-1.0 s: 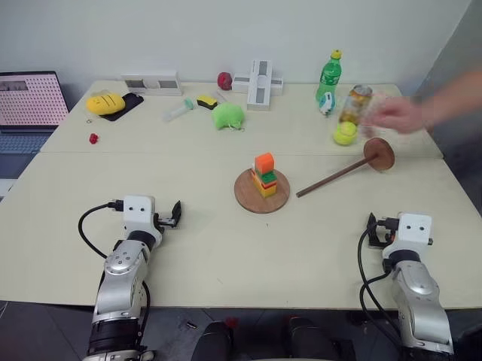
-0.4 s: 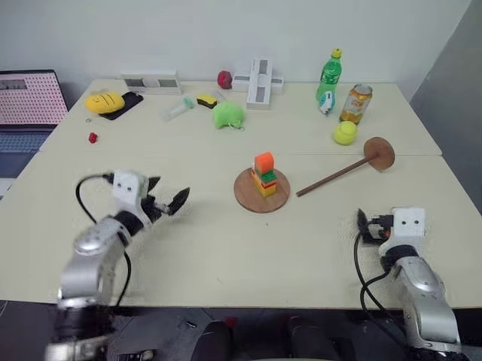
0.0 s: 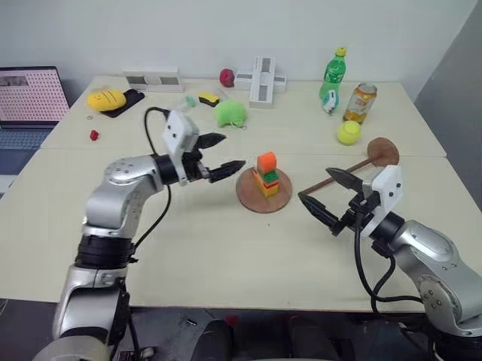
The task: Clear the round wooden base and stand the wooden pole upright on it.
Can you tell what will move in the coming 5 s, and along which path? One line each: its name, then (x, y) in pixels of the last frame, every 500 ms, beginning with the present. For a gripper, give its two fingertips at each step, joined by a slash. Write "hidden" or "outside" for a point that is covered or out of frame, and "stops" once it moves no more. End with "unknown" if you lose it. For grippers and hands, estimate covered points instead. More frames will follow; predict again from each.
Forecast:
colorful toy block stack: (265, 175) (265, 175) (265, 175) (265, 174) (232, 146) (172, 114) (144, 132) (145, 139) (148, 144) (141, 146) (140, 147)
wooden pole with round top: (360, 164) (360, 164) (360, 164) (360, 164) (358, 163) (355, 161) (355, 161) (355, 161) (355, 161) (348, 159) (346, 159)
left gripper: (246, 162)/(227, 137) (270, 168)/(253, 144) (280, 171)/(264, 147) (277, 169)/(266, 153) (240, 137)/(228, 127) (177, 103)/(163, 97) (145, 120)/(131, 116) (148, 104)/(124, 96) (153, 80)/(117, 69) (257, 175)/(242, 143) (278, 195)/(267, 158)
right gripper: (298, 193)/(325, 169) (294, 193)/(323, 169) (297, 196)/(326, 174) (293, 190)/(323, 168) (284, 185)/(314, 162) (273, 183)/(301, 158) (271, 187)/(298, 161) (286, 185)/(313, 164) (303, 182)/(331, 166) (348, 172)/(346, 154) (350, 165)/(340, 147)

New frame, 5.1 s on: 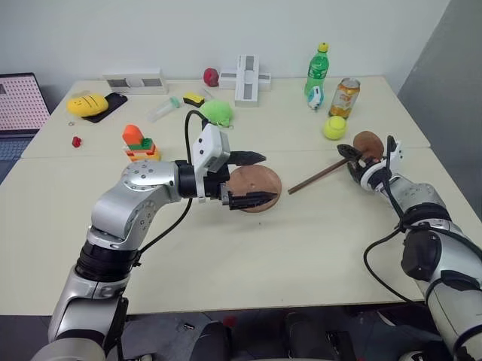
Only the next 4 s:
wooden pole with round top: (346, 159) (333, 127) (316, 88) (277, 92) (269, 108) (264, 111) (258, 117) stops
left gripper: (278, 195)/(267, 158) (260, 199)/(244, 166) (240, 203)/(219, 174) (229, 220)/(202, 198) (228, 220)/(200, 201) (230, 218)/(201, 198) stops
right gripper: (348, 163)/(337, 146) (326, 131)/(321, 121) (305, 95)/(302, 87) (266, 100)/(265, 95) (258, 116)/(257, 111) (253, 118)/(256, 113) (246, 125)/(254, 120) (248, 149)/(258, 140) (250, 180)/(265, 165)

